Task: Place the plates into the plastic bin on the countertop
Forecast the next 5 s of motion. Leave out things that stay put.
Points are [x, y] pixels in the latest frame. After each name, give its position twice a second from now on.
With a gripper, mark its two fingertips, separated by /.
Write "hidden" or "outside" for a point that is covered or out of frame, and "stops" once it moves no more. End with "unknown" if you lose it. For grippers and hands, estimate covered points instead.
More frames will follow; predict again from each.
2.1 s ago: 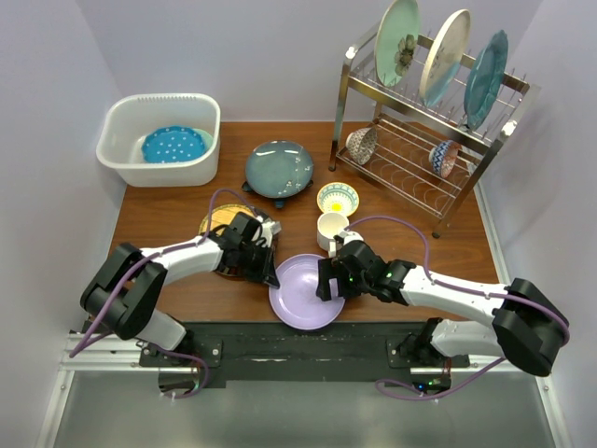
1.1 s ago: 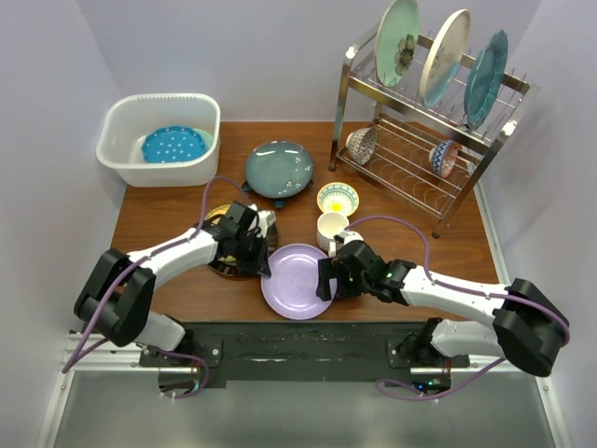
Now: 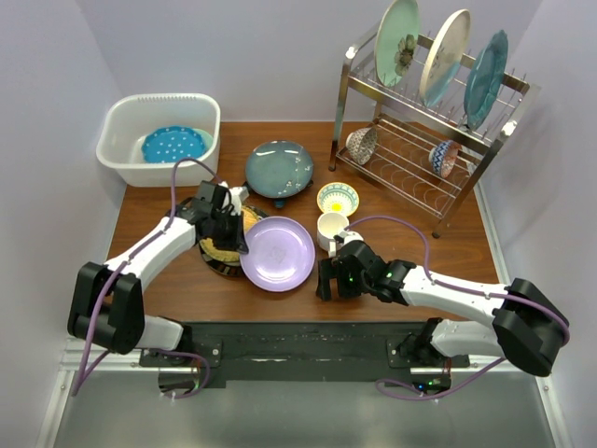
purple plate: [277, 254] [271, 234] [265, 215] [255, 196] [239, 177] [216, 157] [202, 138] [185, 119] [174, 120] [161, 119] [161, 118]
robot's left gripper: [247, 251]/[247, 251] [240, 237]/[240, 237] [234, 213]/[234, 213] [224, 199]/[224, 199] [210, 183]/[210, 183] [188, 172]/[188, 172] [177, 158]/[177, 158] [160, 140]/[160, 140] [148, 142]/[148, 142] [141, 144]/[141, 144] [142, 141]/[142, 141]

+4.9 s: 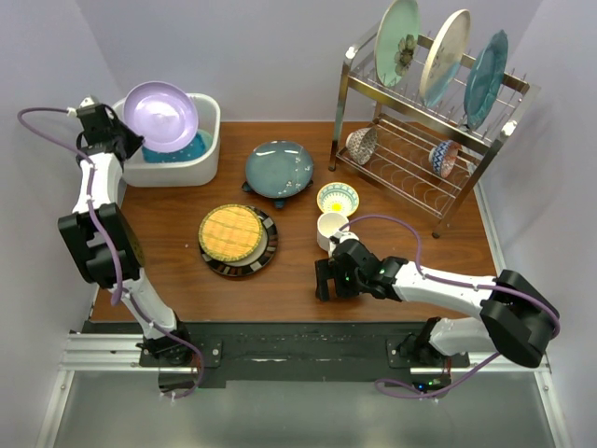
purple plate: [160, 117] [166, 126] [169, 140] [174, 143] [179, 143] stops
robot's left gripper: [142, 140]/[142, 140] [147, 146]/[149, 145] [149, 152]/[153, 148] [148, 155]/[158, 144] [142, 155]/[156, 140] [148, 142]/[164, 127] [196, 147]/[214, 136] [236, 179]/[252, 171] [251, 196]/[265, 188] [261, 199]/[271, 190] [267, 200]/[275, 192]

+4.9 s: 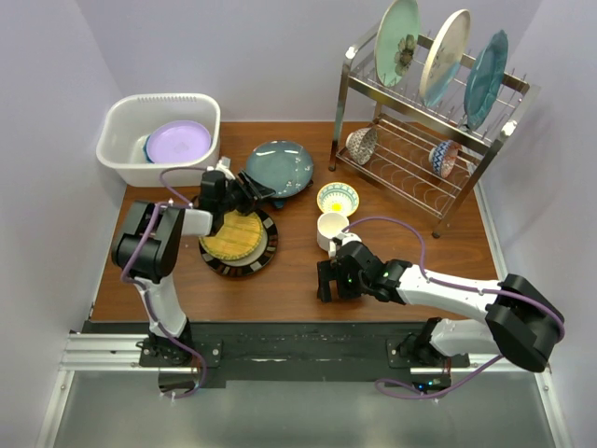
grey-teal round plate: [279, 169] [284, 167] [287, 166] [287, 167] [282, 179] [269, 191] [270, 214] [284, 237] stops
robot's left gripper: [267, 200]/[274, 192] [271, 197]/[273, 195] [272, 192]/[272, 192] [271, 191]/[271, 191] [263, 195]/[263, 195] [243, 201]/[243, 201] [228, 206]/[228, 206] [220, 207]/[220, 207] [237, 223]/[246, 216] [255, 235]/[264, 230] [262, 236]/[265, 234]
robot's right gripper: [318, 295]/[347, 289] [318, 295]/[347, 289] [319, 295]/[347, 289] [319, 296]/[348, 289] [320, 295]/[349, 289] [320, 293]/[348, 286] [309, 285]/[335, 276] [284, 275]/[310, 265] stops

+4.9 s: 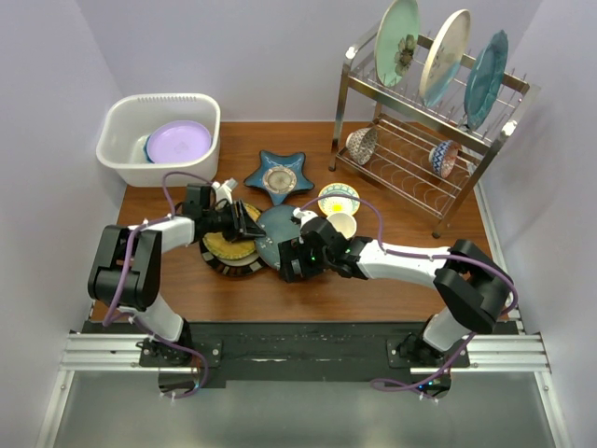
grey-teal round plate: [287, 238] [286, 238] [285, 233] [281, 222] [272, 203] [261, 188] [250, 174] [239, 159] [220, 140] [204, 131] [185, 127]
robot's left gripper: [260, 237]/[265, 234] [263, 236]/[263, 235] [261, 231]/[261, 231] [258, 221]/[258, 221] [246, 204]/[246, 204] [234, 192]/[234, 192] [226, 179]/[226, 179] [213, 165]/[213, 165] [197, 150]/[197, 150] [184, 143]/[184, 143] [165, 141]/[165, 141]
robot's right gripper: [280, 275]/[307, 265] [278, 271]/[305, 261] [279, 267]/[305, 257] [281, 269]/[306, 258] [283, 274]/[308, 263] [286, 280]/[311, 269] [287, 284]/[312, 273] stops

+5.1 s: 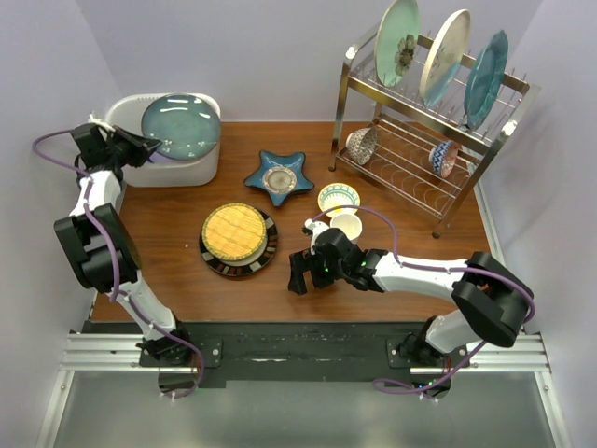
grey-teal round plate: [181, 127] [171, 130] [169, 134] [171, 141] [174, 144] stops
robot's left gripper: [159, 142]/[159, 141] [150, 146]/[150, 146] [149, 148]/[150, 146] [150, 145]/[156, 132] [149, 152]/[157, 137] [146, 142]/[156, 125] [180, 143]/[196, 130] [222, 167]/[238, 156] [249, 182]/[267, 173] [260, 197]/[275, 189] [270, 198]/[278, 194]

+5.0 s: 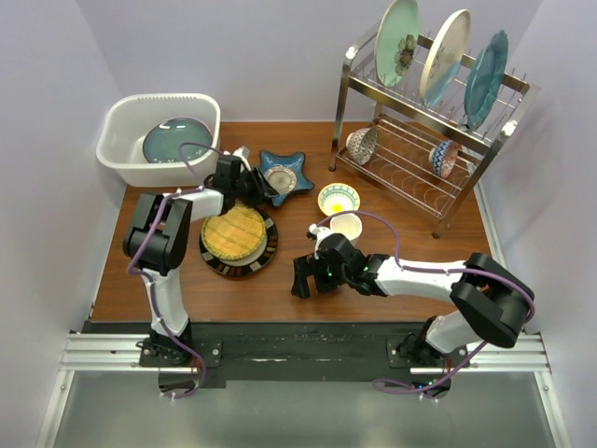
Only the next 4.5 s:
blue star-shaped dish: [279, 177] [288, 175] [288, 175] [286, 173] [279, 167] [277, 153] [261, 140] [217, 132] [193, 128] [182, 127]
robot's left gripper: [271, 198]/[278, 194] [275, 198]/[275, 198] [275, 197]/[275, 197] [273, 196]/[273, 196] [265, 188]/[265, 188] [264, 176]/[264, 176] [247, 162]/[247, 162] [205, 156]/[205, 156] [180, 154]/[180, 154] [172, 153]/[172, 153]
robot's right gripper: [293, 292]/[317, 282] [293, 292]/[317, 282] [293, 292]/[318, 281] [293, 292]/[318, 281] [293, 292]/[318, 282] [294, 292]/[319, 282] [295, 292]/[320, 282] [289, 285]/[314, 274] [286, 283]/[311, 272] [285, 282]/[310, 271]

